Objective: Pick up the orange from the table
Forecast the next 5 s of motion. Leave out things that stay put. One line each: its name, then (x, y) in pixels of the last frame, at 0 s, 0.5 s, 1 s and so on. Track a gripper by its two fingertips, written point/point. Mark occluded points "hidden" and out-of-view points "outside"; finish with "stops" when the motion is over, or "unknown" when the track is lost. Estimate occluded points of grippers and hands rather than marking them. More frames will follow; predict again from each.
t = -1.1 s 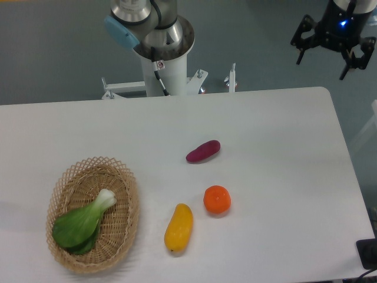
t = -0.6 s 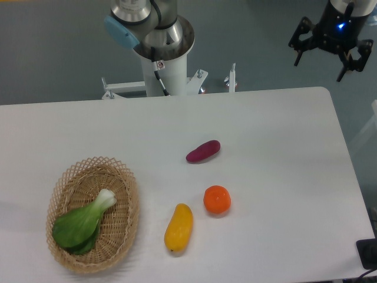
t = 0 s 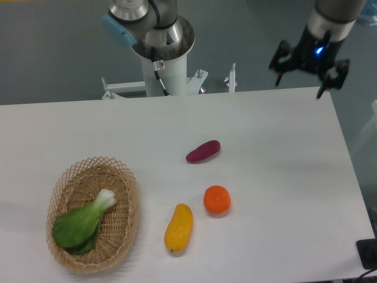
round orange: (217, 200) (217, 200) (217, 200) (217, 200) (219, 199) (221, 199) (222, 199) (247, 174) (271, 149) (285, 133) (287, 129)
gripper: (313, 98)/(275, 87) (276, 148)/(241, 145) (244, 181)/(211, 178) (236, 193)/(205, 190) (237, 198)/(206, 197) (233, 199)/(206, 198) (235, 196)/(210, 195) (254, 188)/(229, 186) (286, 158)/(259, 152) (302, 132)/(276, 123) (301, 131)/(275, 122)

